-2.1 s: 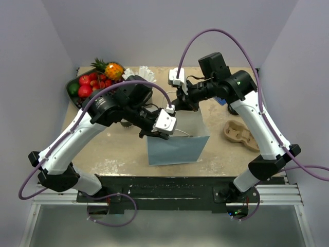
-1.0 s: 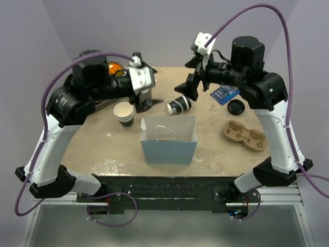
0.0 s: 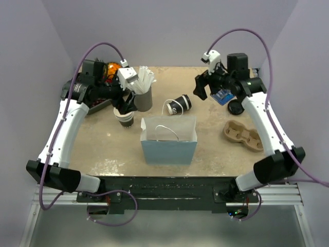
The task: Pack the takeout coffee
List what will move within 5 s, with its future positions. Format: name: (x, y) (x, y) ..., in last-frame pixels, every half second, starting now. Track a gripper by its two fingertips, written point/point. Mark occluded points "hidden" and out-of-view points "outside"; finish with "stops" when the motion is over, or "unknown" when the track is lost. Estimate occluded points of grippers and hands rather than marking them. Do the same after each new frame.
light blue paper bag: (169, 139) (169, 139) (187, 140) (203, 135) stops
black lidded coffee cup: (179, 105) (179, 105) (179, 105) (179, 105) (179, 105) (179, 105) (179, 105) (178, 103) (174, 95) (166, 93) (158, 100)
robot's left gripper: (129, 94)/(138, 109) (130, 136)/(133, 150) (162, 137)/(163, 151) (169, 125)/(171, 138) (160, 92)/(168, 105) (167, 94)/(174, 105) (176, 94)/(183, 106) (172, 104)/(179, 113) (173, 105)/(178, 114) (159, 91)/(166, 104) (152, 99)/(160, 113)
robot's right gripper: (194, 92)/(207, 81) (203, 106)/(216, 92) (206, 95)/(222, 83) (208, 88)/(224, 77) (195, 81)/(209, 72) (189, 90)/(199, 84) (188, 90)/(198, 85) (191, 83)/(202, 76) (194, 73)/(207, 65) (185, 70)/(195, 64) (170, 88)/(174, 83)

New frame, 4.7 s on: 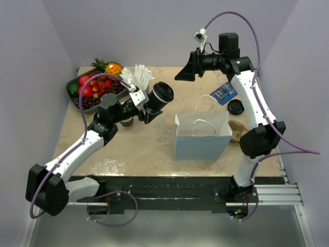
black lidded coffee cup: (159, 98) (157, 102) (155, 105) (154, 111) (150, 125) (146, 140) (146, 143) (143, 147) (140, 150) (146, 147) (147, 145)
robot's left gripper: (155, 97)/(162, 111) (152, 100)/(159, 115) (151, 104)/(158, 119) (151, 108)/(158, 122) (144, 126)/(152, 139) (143, 136)/(150, 149) (141, 139)/(146, 154) (137, 143)/(140, 160) (135, 144)/(138, 161) (145, 140)/(147, 156) (146, 133)/(150, 150)
robot's right gripper: (176, 78)/(181, 72) (165, 95)/(169, 89) (158, 104)/(160, 96) (155, 109)/(159, 101) (145, 124)/(151, 118) (144, 133)/(151, 129) (146, 136)/(153, 131) (144, 139)/(151, 134) (142, 143)/(149, 138) (146, 136)/(154, 129) (150, 124)/(159, 117)

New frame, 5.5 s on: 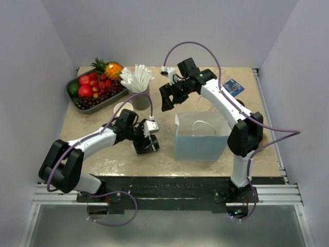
light blue paper bag: (203, 135) (203, 135) (203, 135) (203, 132) (205, 122) (205, 115) stops
black lidded coffee cup: (146, 145) (147, 142) (146, 134) (143, 130) (140, 132) (137, 133) (139, 134) (140, 135) (141, 135) (151, 137) (155, 139)
robot's left gripper: (148, 137)/(152, 151) (148, 138)/(152, 151) (144, 128)/(151, 139) (140, 121)/(149, 133) (136, 125)/(146, 135) (133, 125)/(143, 137) (138, 127)/(146, 141) (137, 126)/(146, 141) (136, 126)/(146, 143) (130, 127)/(138, 146) (123, 121)/(135, 137)
robot's right gripper: (162, 111)/(172, 104) (160, 105)/(167, 94) (165, 154)/(160, 143) (178, 166)/(175, 161) (171, 142)/(171, 134) (152, 130)/(155, 126) (148, 125)/(151, 127) (148, 129)/(149, 130) (149, 129)/(150, 129) (157, 131)/(159, 131) (161, 132)/(164, 131)

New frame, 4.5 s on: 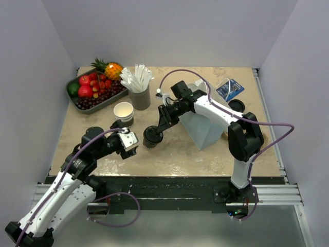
robot's left gripper: (129, 126)/(138, 145) (123, 121)/(135, 136) (123, 119)/(136, 135) (143, 116)/(144, 136) (142, 116)/(151, 131) (144, 125)/(157, 137) (148, 132)/(160, 143) (147, 126)/(159, 138) (156, 125)/(148, 143) (159, 131)/(148, 147) (159, 132)/(150, 147)
robot's right gripper: (158, 132)/(160, 131) (160, 133)/(165, 131) (156, 126)/(166, 120) (155, 111)/(162, 98) (198, 58)/(217, 51) (195, 60)/(212, 56) (196, 63)/(213, 60) (198, 62)/(214, 60) (197, 64)/(212, 61) (197, 69)/(212, 66) (198, 69)/(212, 66)

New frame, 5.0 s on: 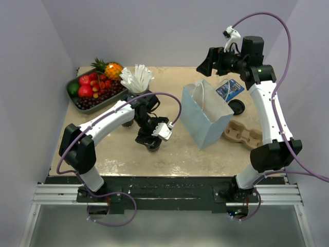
light blue paper bag: (205, 114) (205, 114) (205, 114) (205, 114) (204, 114) (199, 115) (199, 114) (203, 113) (194, 114) (189, 114) (188, 116)
black lidded coffee cup: (152, 141) (152, 140) (151, 137) (152, 131) (147, 118) (141, 96) (139, 87) (141, 88) (154, 76) (167, 78) (176, 98)
brown cardboard cup carrier: hidden hidden hidden hidden (200, 121) (197, 120) hidden hidden hidden (189, 119) (189, 121)
robot's left gripper: (159, 132)/(150, 147) (158, 132)/(150, 145) (155, 126)/(150, 141) (154, 120)/(152, 136) (145, 107)/(148, 125) (133, 76)/(143, 95) (126, 75)/(138, 94) (130, 76)/(140, 95) (138, 61)/(149, 81) (166, 70)/(172, 91) (167, 84)/(171, 105)
robot's right gripper: (198, 69)/(212, 66) (198, 69)/(212, 66) (211, 59)/(227, 56) (215, 78)/(231, 73) (221, 90)/(222, 89) (197, 101)/(197, 101) (203, 98)/(213, 88) (219, 99)/(231, 91) (218, 99)/(219, 98) (202, 101)/(202, 100) (202, 100)/(202, 100)

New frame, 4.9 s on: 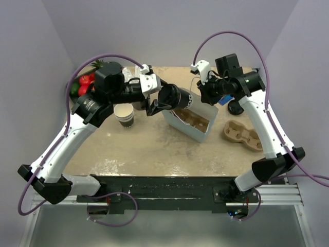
light blue paper bag: (190, 115) (183, 120) (185, 120) (186, 128) (182, 130) (184, 129) (187, 126) (185, 124) (186, 118) stops
black lidded coffee cup: (175, 97) (178, 102) (176, 110) (173, 121) hidden (174, 123) (169, 111) (174, 108) (182, 106) (186, 110) (182, 115)
brown cardboard cup carrier: (190, 120) (184, 125) (188, 125) (188, 132) (186, 132) (186, 133) (185, 130) (184, 129) (188, 126) (188, 126) (188, 123)
robot's left gripper: (167, 84)/(171, 105) (171, 89)/(176, 106) (168, 104)/(174, 120) (173, 113)/(178, 130) (175, 117)/(177, 135) (179, 114)/(184, 131) (165, 102)/(174, 118) (167, 100)/(177, 112) (176, 97)/(185, 109) (175, 99)/(184, 111) (176, 102)/(183, 114)
robot's right gripper: (203, 100)/(203, 100) (195, 103)/(195, 102) (195, 102)/(196, 101) (195, 113)/(195, 113) (193, 115)/(193, 114) (191, 115)/(192, 115) (193, 116)/(194, 115) (196, 113)/(196, 112) (197, 109)/(197, 109) (198, 101)/(199, 101) (197, 101)/(197, 101)

